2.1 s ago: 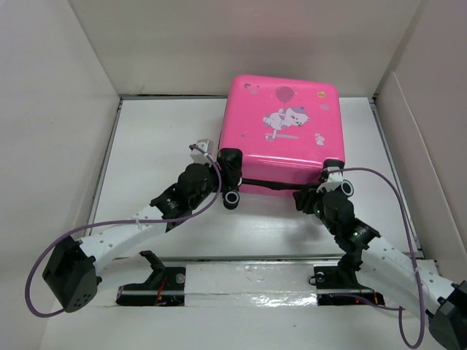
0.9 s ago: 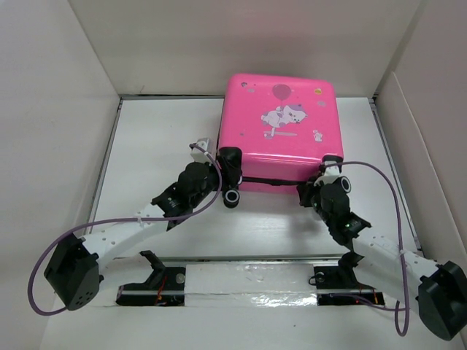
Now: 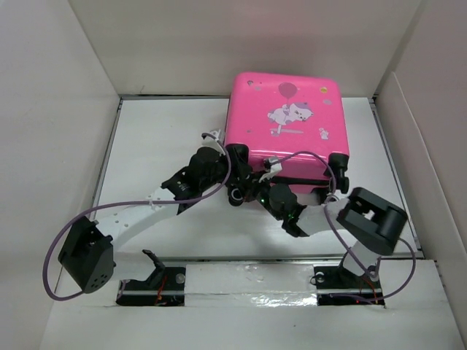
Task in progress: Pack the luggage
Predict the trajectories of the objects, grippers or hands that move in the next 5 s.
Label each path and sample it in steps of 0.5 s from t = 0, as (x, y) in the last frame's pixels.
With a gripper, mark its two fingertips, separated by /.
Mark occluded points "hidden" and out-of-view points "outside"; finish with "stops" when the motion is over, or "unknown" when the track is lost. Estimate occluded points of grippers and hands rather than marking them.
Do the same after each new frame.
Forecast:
robot's left gripper: (242, 171)/(252, 169) (235, 165)/(245, 163) (211, 160)/(224, 158) (212, 189)/(213, 189) (225, 190)/(228, 191) (228, 193)/(233, 194) (229, 192)/(236, 193) (227, 182)/(234, 183) (227, 180)/(233, 180) (231, 180)/(237, 180) (229, 183)/(236, 183)
robot's right gripper: (232, 180)/(232, 180) (210, 187)/(216, 186) (229, 219)/(232, 217) (242, 199)/(260, 190) (225, 183)/(248, 174) (224, 176)/(240, 171) (223, 176)/(238, 171) (224, 171)/(238, 166) (224, 170)/(235, 167) (226, 167)/(236, 165) (226, 164)/(232, 164)

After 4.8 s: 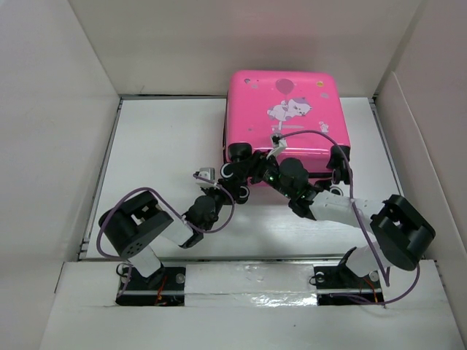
pink wheeled suitcase: (285, 130) (282, 127) (282, 127) (270, 124) (260, 125) (255, 131) (255, 131) (255, 131) (265, 138) (276, 141) (276, 141)
robot's left gripper: (230, 180)/(237, 180) (229, 182)/(237, 182) (227, 181)/(234, 181) (225, 186)/(231, 188) (224, 177)/(231, 178) (202, 183)/(213, 184) (185, 177)/(194, 174) (190, 170)/(200, 168) (203, 164)/(213, 163) (210, 163)/(220, 163) (212, 163)/(221, 163)
robot's right gripper: (227, 166)/(235, 165) (225, 163)/(231, 163) (227, 162)/(232, 163) (222, 161)/(225, 162) (215, 165)/(218, 166) (206, 190)/(211, 187) (275, 168)/(284, 168) (302, 163)/(325, 164) (314, 176)/(327, 177) (324, 169)/(346, 170) (243, 198)/(249, 182)

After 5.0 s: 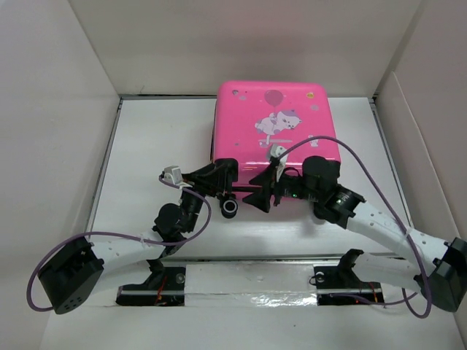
pink wheeled suitcase: (276, 141) (276, 141) (276, 141) (276, 141) (276, 141) (276, 141) (277, 140) (282, 142) (283, 145) stops
robot's left gripper: (212, 163)/(221, 163) (212, 163)/(222, 163) (212, 163)/(221, 163) (191, 166)/(200, 165) (216, 199)/(223, 199) (221, 188)/(228, 188) (223, 187)/(223, 187) (221, 187)/(221, 187) (216, 174)/(216, 174) (190, 166)/(208, 162) (164, 168)/(180, 160)
robot's right gripper: (242, 198)/(249, 182) (222, 192)/(230, 171) (219, 191)/(224, 175) (218, 190)/(224, 175) (219, 188)/(224, 174) (219, 188)/(224, 174) (220, 186)/(226, 173) (233, 193)/(239, 179) (237, 202)/(242, 187) (233, 201)/(238, 186) (211, 216)/(218, 188)

